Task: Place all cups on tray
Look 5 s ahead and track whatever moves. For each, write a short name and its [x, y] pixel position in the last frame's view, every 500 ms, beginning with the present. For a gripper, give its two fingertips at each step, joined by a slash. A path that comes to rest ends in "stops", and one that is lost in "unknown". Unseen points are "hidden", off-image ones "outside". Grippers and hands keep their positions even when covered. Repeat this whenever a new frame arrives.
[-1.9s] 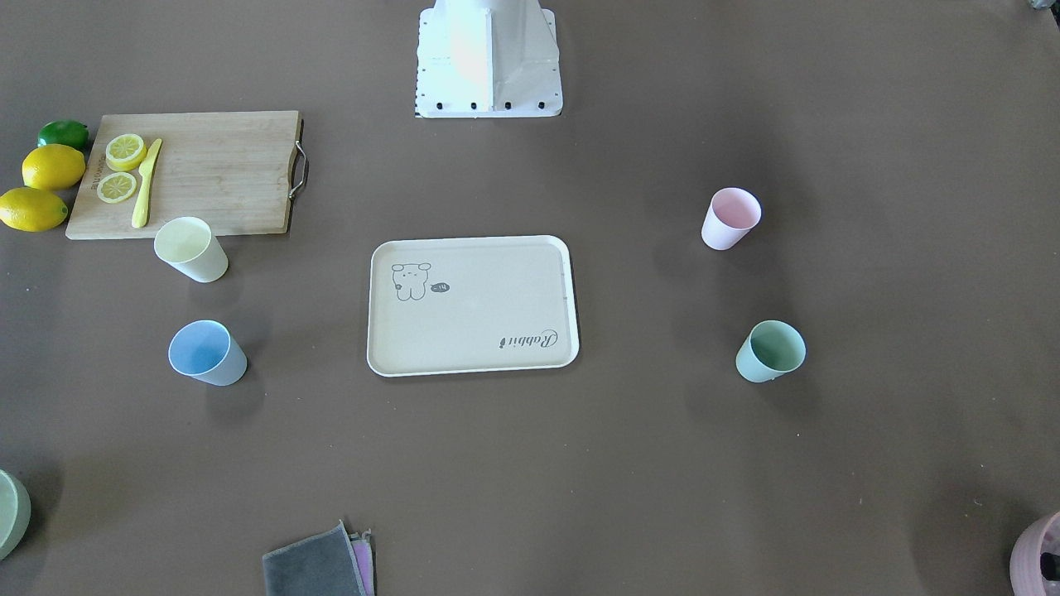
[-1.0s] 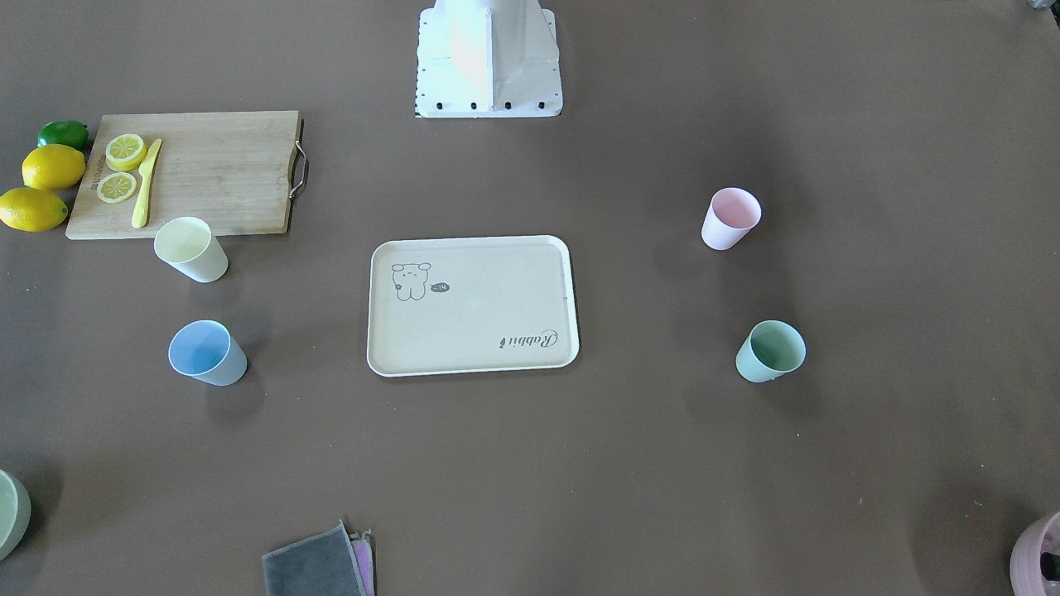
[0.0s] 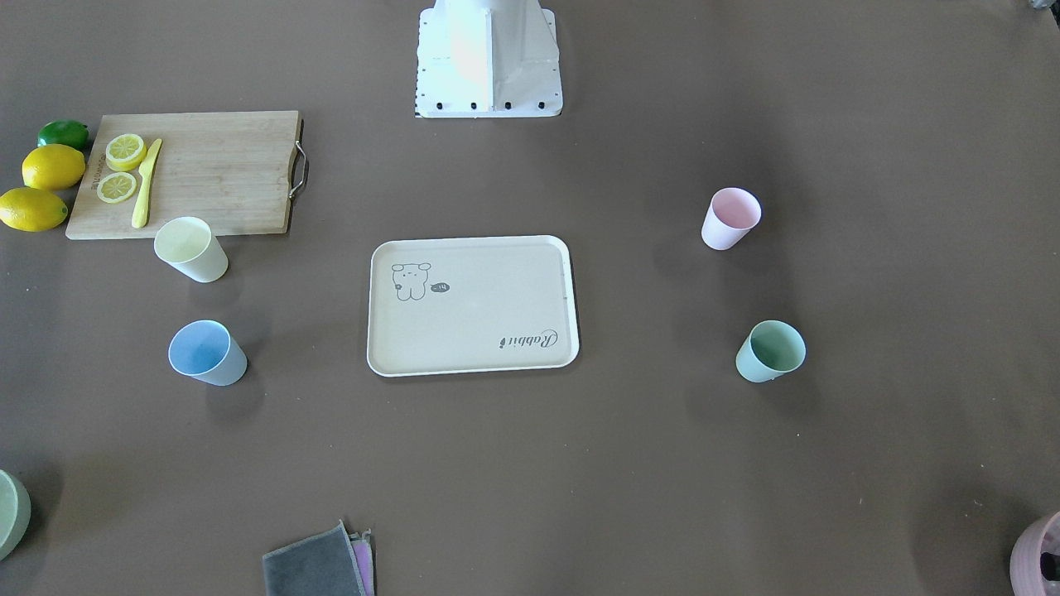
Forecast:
cream cup: [190, 250] [190, 250] [190, 250] [190, 250] [190, 250] [190, 250] [190, 250] [190, 250] [194, 246] [204, 231] [237, 226]
robot's left gripper: outside outside outside outside/[1048, 236] outside/[997, 255] [994, 280]/[932, 266] [973, 283]/[912, 270] [971, 282]/[910, 269] [948, 281]/[888, 266] [904, 274]/[847, 260] [816, 249]/[762, 237]
robot's right gripper: outside outside outside outside outside [89, 277]/[19, 291] [160, 252]/[101, 265] [190, 243]/[134, 255] [176, 247]/[163, 250] [180, 234]/[178, 234] [210, 227]/[208, 227]

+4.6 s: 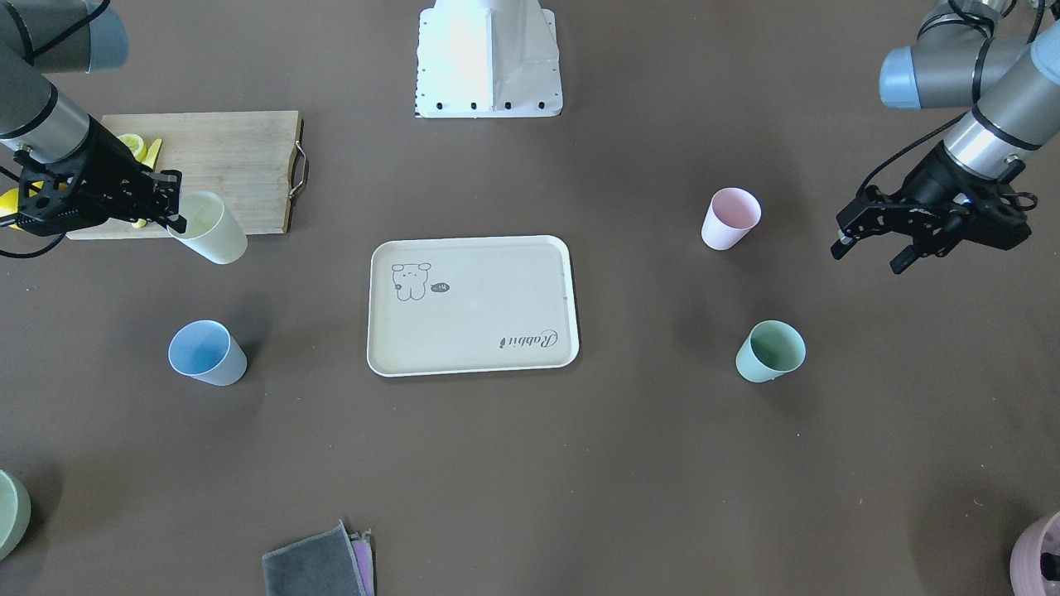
cream cup: [207, 227] [244, 226] [281, 226] [317, 226] [346, 233] [370, 243] [394, 253] [416, 262] stops
pink cup: [730, 219] [730, 219] [730, 219] [730, 219] [730, 219] [712, 228] [694, 237] [671, 244] [607, 231] [544, 218] [522, 228]
robot's left gripper: [892, 271]/[836, 257] [806, 244]/[754, 233] [792, 229]/[741, 218] [773, 225]/[735, 216] [757, 226]/[737, 222] [752, 227]/[751, 226] [738, 243]/[737, 243] [700, 253]/[699, 253] [654, 251]/[653, 251] [569, 223]/[567, 223] [546, 229]/[545, 229]
robot's right gripper: [182, 231]/[180, 231] [217, 227]/[215, 227] [245, 226]/[242, 227] [292, 227]/[290, 228] [322, 235]/[320, 236] [350, 248]/[348, 248] [378, 249]/[377, 249] [395, 265]/[392, 266] [410, 265]/[370, 271] [377, 265]/[311, 272] [297, 297]/[225, 303]

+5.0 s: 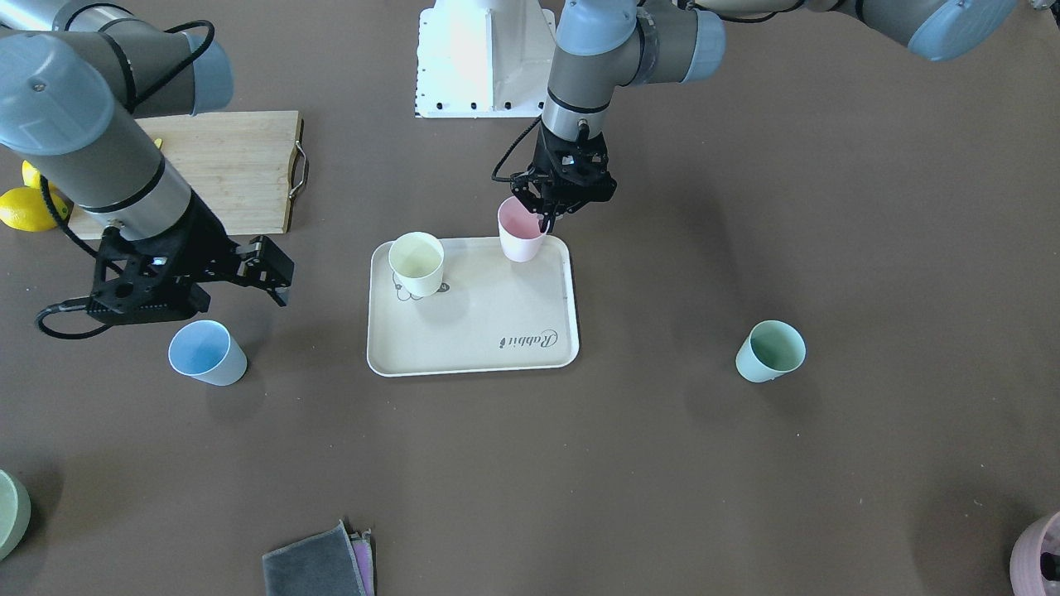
blue cup: [207, 353] [207, 353] [207, 353] [207, 353] [207, 353] [210, 351] [236, 334] [262, 317] [287, 307] [310, 316] [333, 325]
robot's left gripper: [546, 230]/[545, 230] [548, 243]/[547, 243] [558, 245]/[538, 244] [583, 244]/[524, 239] [622, 265]/[559, 258] [665, 280]/[598, 272] [772, 319]/[699, 306] [867, 371]/[795, 353] [860, 385]/[796, 368] [841, 370]/[781, 354] [824, 367]/[785, 357]
robot's right gripper: [291, 299]/[218, 305] [198, 319]/[121, 328] [182, 333]/[106, 338] [187, 361]/[115, 366] [217, 356]/[150, 364] [214, 354]/[177, 359] [201, 352]/[198, 352] [222, 321]/[219, 322] [267, 311]/[265, 311] [284, 311]/[282, 312] [311, 329]/[309, 329]

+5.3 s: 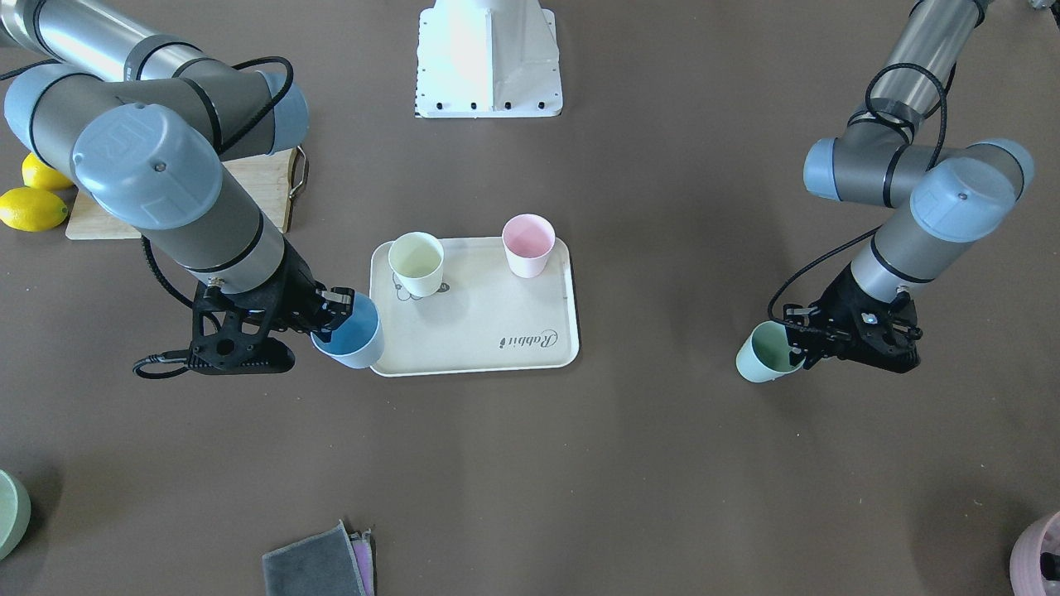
blue cup: [348, 331] [383, 331] [410, 331] [416, 331] stops
green cup: [770, 351] [755, 356] [730, 355] [682, 339] [633, 323] [590, 312] [554, 309] [522, 306] stops
robot's left gripper: [806, 365]/[791, 361] [783, 362]/[781, 362] [770, 369]/[768, 368] [740, 366]/[739, 366] [644, 325]/[643, 325] [569, 298]/[568, 297] [548, 304]/[547, 304] [547, 308]/[544, 308] [589, 294]/[536, 286] [731, 280]/[660, 265] [918, 301]/[841, 289]
robot's right gripper: [327, 337]/[325, 337] [358, 341]/[356, 341] [396, 337]/[394, 337] [416, 337]/[394, 338] [386, 337]/[319, 342] [264, 328]/[191, 342] [180, 344]/[102, 355] [145, 345]/[65, 354] [70, 347]/outside outside outside

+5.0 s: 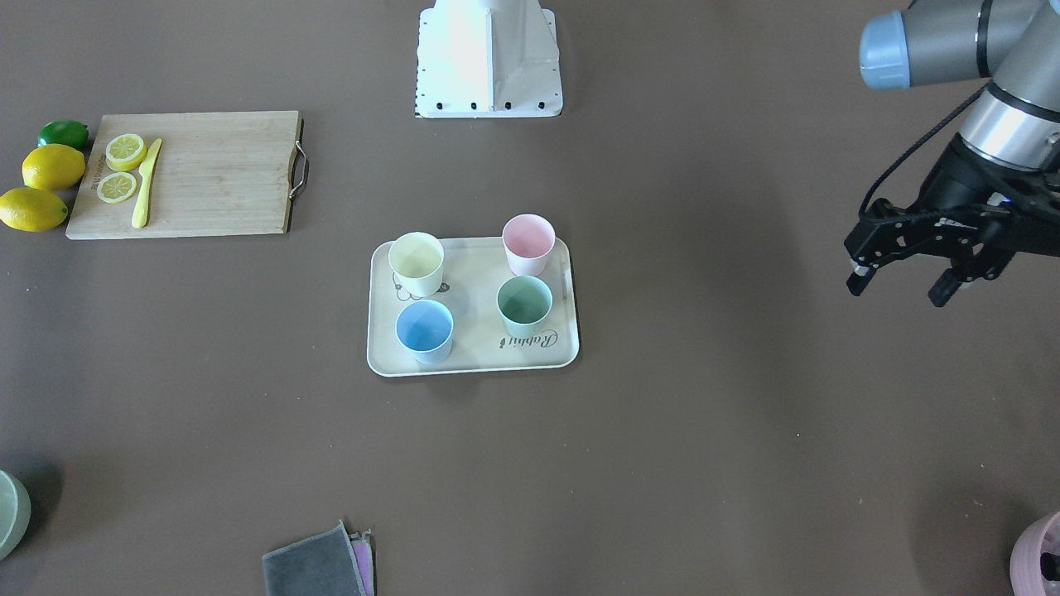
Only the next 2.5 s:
robot's left gripper: [927, 302]/[850, 291] outside/[992, 298] outside outside outside outside

